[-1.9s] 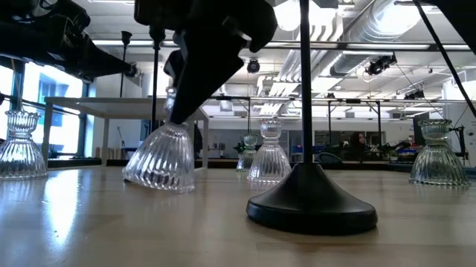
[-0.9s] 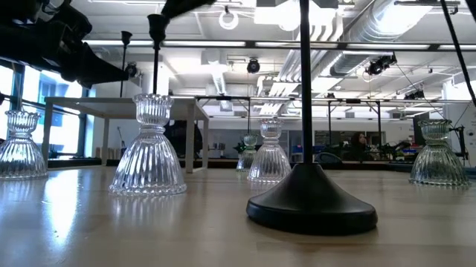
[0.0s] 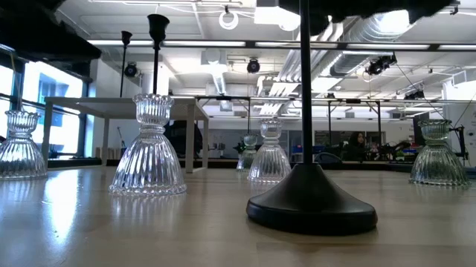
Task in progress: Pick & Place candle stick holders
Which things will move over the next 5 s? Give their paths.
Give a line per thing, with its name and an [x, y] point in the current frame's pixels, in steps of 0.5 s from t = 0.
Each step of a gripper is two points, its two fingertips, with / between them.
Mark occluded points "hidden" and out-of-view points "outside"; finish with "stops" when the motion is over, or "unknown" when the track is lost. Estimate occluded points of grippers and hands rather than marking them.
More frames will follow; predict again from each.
clear ribbed glass candle holder: [150, 145] [150, 145] [150, 145] [166, 146] [170, 146] [170, 146] [171, 146] [148, 113] [67, 36] [92, 36] [116, 36]
robot's left gripper: [99, 50]/[99, 50] [76, 42]/[72, 39] [97, 76]/[83, 50] [140, 118]/[144, 100] [163, 116]/[169, 99] [185, 128]/[192, 115] [195, 119]/[199, 112] [185, 82]/[181, 68] [99, 0]/outside [125, 12]/outside [124, 21]/[132, 17]
robot's right gripper: [279, 3]/[279, 3] [292, 10]/[292, 10] [292, 9]/[292, 9] stops

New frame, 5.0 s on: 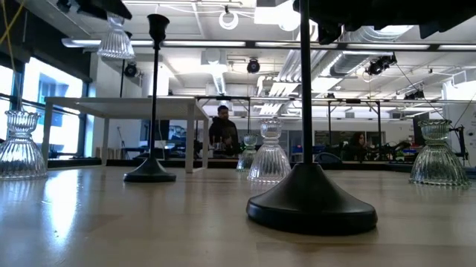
clear ribbed glass candle holder: [116, 36] [106, 66] [105, 80] [109, 85] [109, 87] [109, 88] [109, 88] [109, 88] [109, 88] [104, 88] [101, 88]
robot's left gripper: [124, 21]/[132, 17] [113, 54]/[124, 55] [108, 72]/[121, 73] [111, 77]/[124, 78] [109, 77]/[125, 78] [104, 54]/[122, 54] [121, 75]/[124, 75] [112, 83]/[112, 83] [120, 84]/[120, 84] [116, 88]/[116, 88] [117, 92]/[117, 92]

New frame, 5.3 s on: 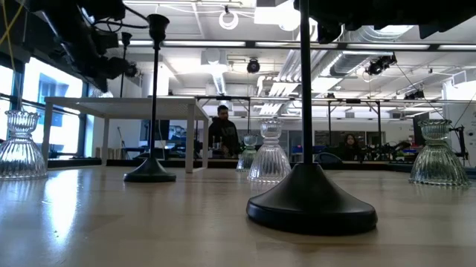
robot's left gripper: [106, 90]/[106, 90] [89, 85]/[89, 85] [99, 88]/[99, 88] [110, 88]/[110, 88] [121, 32]/[121, 32] outside outside outside outside outside outside

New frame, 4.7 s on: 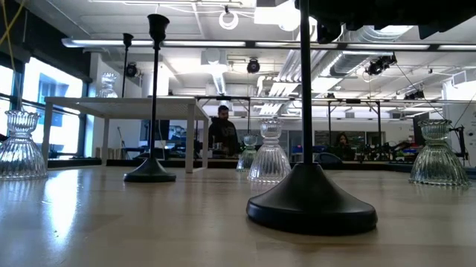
green ribbed glass candle holder: hidden hidden [76, 26] [95, 37] [112, 55] [108, 66] [105, 73] [103, 78] [101, 79] [99, 81] [97, 82]
robot's left gripper: outside outside [32, 3]/outside [102, 20]/[107, 12] [111, 45]/[118, 43] [103, 55]/[111, 55] [104, 63]/[112, 64] [104, 64]/[113, 65] [97, 70]/[106, 72] [95, 67]/[106, 70] [95, 65]/[105, 69]

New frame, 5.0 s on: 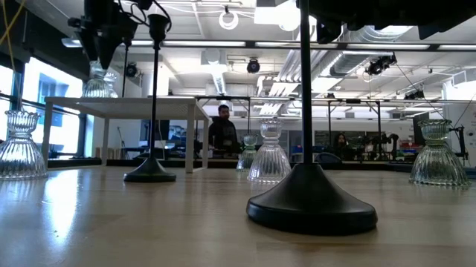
tall black candlestick: [153, 99] [153, 99] [153, 99] [153, 99] [153, 99] [153, 99] [153, 99] [153, 99] [153, 99] [165, 65] [189, 6]
robot's left gripper: [95, 65]/[105, 69] [93, 62]/[103, 67] [94, 55]/[101, 59] [120, 24]/[121, 24] outside outside [135, 35]/[134, 31] [160, 72]/[171, 61] [169, 69]/[177, 64] [187, 28]/[187, 27] outside
robot's right gripper: [297, 3]/[297, 3] [297, 3]/[297, 3] [297, 4]/[297, 4] [296, 3]/[296, 3] [295, 5]/[295, 6] [291, 19]/[291, 19] stops

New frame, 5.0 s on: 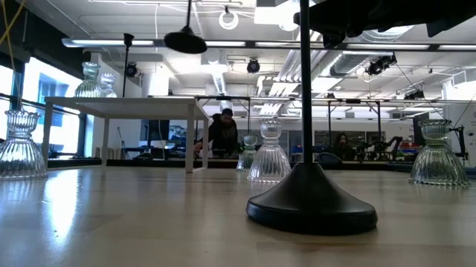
tall black candlestick: [189, 6] [173, 42] [161, 68] [153, 73] stops
robot's left gripper: outside [185, 24]/[185, 24] [170, 53]/[170, 53] [161, 54]/[162, 54] [160, 57]/[161, 57] [160, 60]/[161, 60] [157, 57]/[158, 57] [158, 55]/[161, 55] [154, 59]/[157, 59] [153, 59]/[158, 59] [146, 47]/[158, 47]

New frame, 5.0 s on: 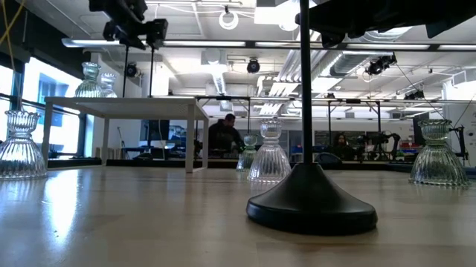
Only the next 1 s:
robot's left gripper: [146, 47]/[158, 47] [147, 28]/[157, 26] [173, 1]/[173, 1]

